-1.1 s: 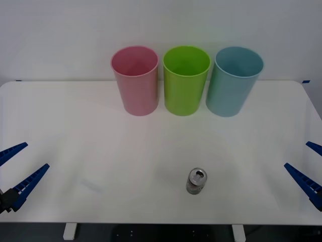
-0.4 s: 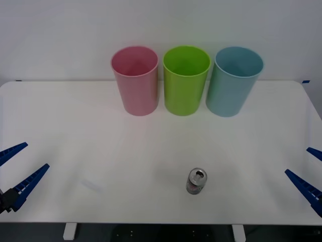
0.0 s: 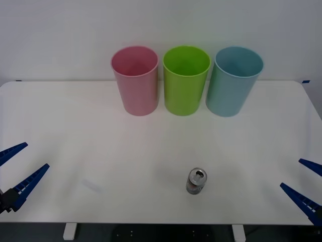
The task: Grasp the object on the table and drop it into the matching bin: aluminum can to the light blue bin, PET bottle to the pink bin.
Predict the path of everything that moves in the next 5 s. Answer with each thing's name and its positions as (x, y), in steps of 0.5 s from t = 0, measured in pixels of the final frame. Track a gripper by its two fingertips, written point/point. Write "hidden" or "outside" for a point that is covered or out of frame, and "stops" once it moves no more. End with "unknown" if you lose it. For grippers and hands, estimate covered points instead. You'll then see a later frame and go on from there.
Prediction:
black aluminum soda can: (197, 181) (197, 181) (197, 181) (197, 181) (197, 181) (197, 181) (196, 181) (196, 181) (204, 171) (222, 149) (249, 117)
robot's right gripper: (285, 183)/(302, 161) (266, 197)/(279, 169) (240, 203)/(251, 173) (221, 202)/(231, 173) (203, 200)/(214, 172) (186, 198)/(199, 170) (181, 194)/(193, 169) (186, 180)/(188, 176) (193, 169)/(194, 168) (210, 145)/(211, 144) (238, 112)/(239, 111)

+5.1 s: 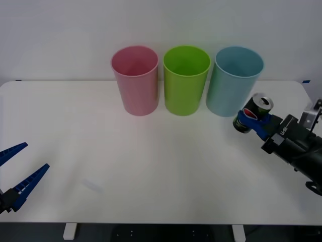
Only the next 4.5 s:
black aluminum soda can: (253, 113) (264, 81) (261, 64) (257, 48) (253, 32) hidden hidden hidden hidden hidden
robot's right gripper: (241, 108)/(242, 107) (251, 75)/(253, 74) (261, 41)/(263, 40) (252, 31)/(253, 31) (241, 30)/(248, 28) (232, 34)/(257, 26) (232, 49)/(256, 37) (229, 86)/(249, 68) (235, 129)/(252, 104) (242, 161)/(258, 132)

